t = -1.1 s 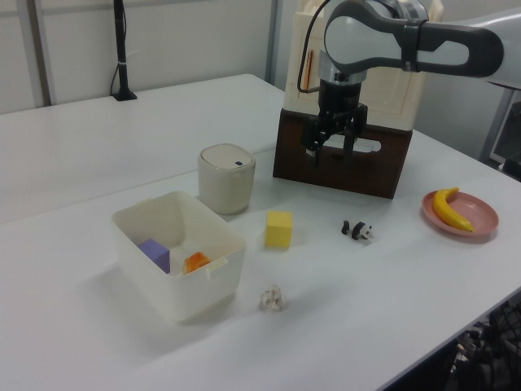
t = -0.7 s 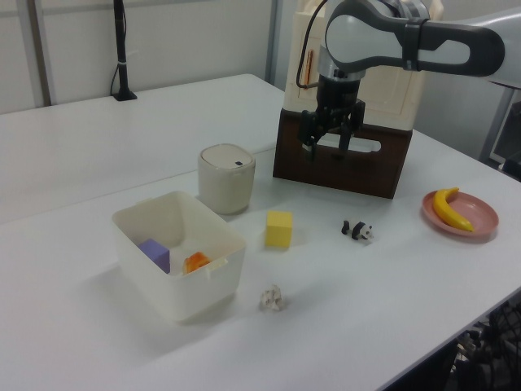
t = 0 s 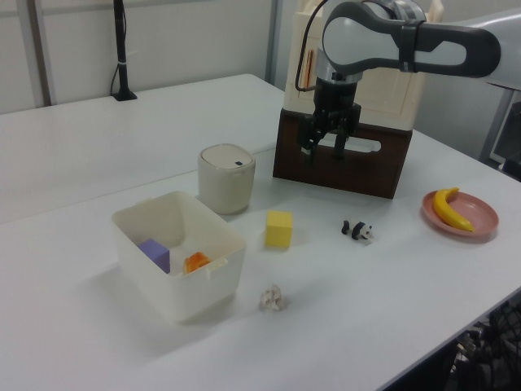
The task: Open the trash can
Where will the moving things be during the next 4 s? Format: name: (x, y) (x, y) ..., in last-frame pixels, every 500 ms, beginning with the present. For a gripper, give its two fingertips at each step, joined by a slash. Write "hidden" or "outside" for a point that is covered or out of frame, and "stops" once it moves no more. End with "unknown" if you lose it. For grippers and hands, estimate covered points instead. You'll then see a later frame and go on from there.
small cream trash can with lid: (226, 178) (226, 178) (226, 178) (226, 178) (225, 177) (224, 173) (223, 167) stops
gripper: (338, 152)/(309, 162) (313, 153)/(308, 155) (273, 149)/(273, 149) (251, 147)/(251, 147) (243, 158)/(243, 158) (245, 142)/(244, 142) (303, 135)/(280, 142) (352, 125)/(321, 134) (354, 128)/(321, 137)

